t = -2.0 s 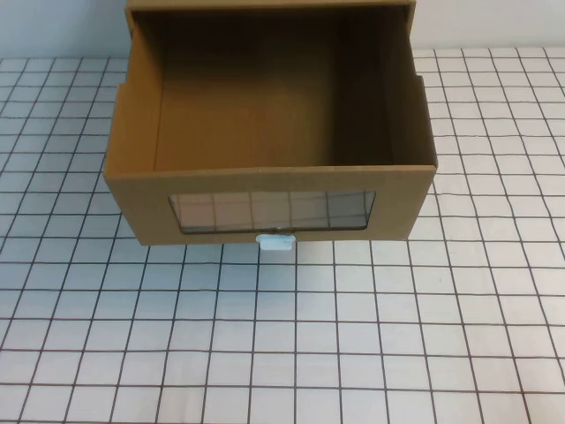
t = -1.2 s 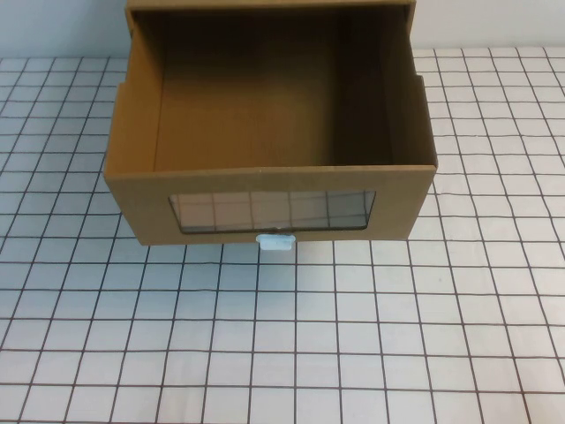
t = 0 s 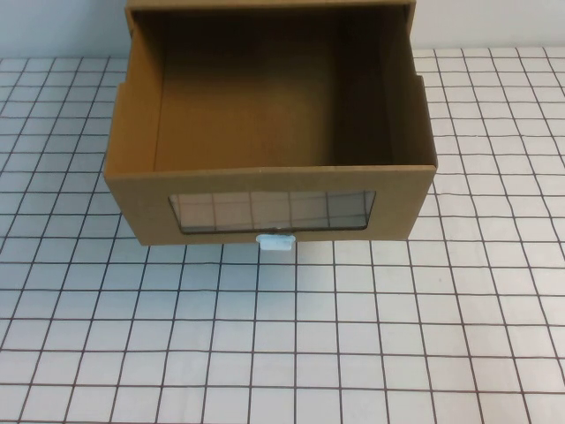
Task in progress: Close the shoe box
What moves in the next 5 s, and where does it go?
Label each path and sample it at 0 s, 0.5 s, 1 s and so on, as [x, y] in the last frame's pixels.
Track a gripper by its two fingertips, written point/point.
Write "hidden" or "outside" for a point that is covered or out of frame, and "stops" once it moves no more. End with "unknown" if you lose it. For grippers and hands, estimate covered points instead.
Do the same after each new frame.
brown cardboard shoe box drawer with window: [270, 124] [270, 124] [270, 124] [270, 124] [270, 124] [270, 124] [270, 124] [270, 124] [271, 119] [274, 94] [274, 73]
right gripper: outside outside outside outside outside outside outside [295, 284]/[292, 297] [215, 264]/[211, 272] [201, 171]/[198, 178] [221, 107]/[220, 113]

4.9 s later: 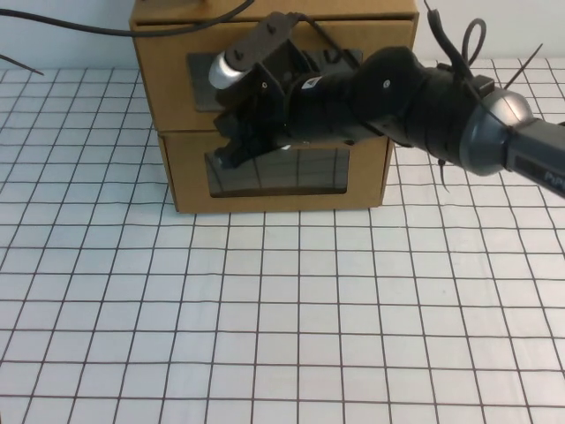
right gripper: [217, 118]/[215, 125] [238, 62]/[236, 68] outside [531, 41]/[519, 53] outside outside outside outside outside outside outside

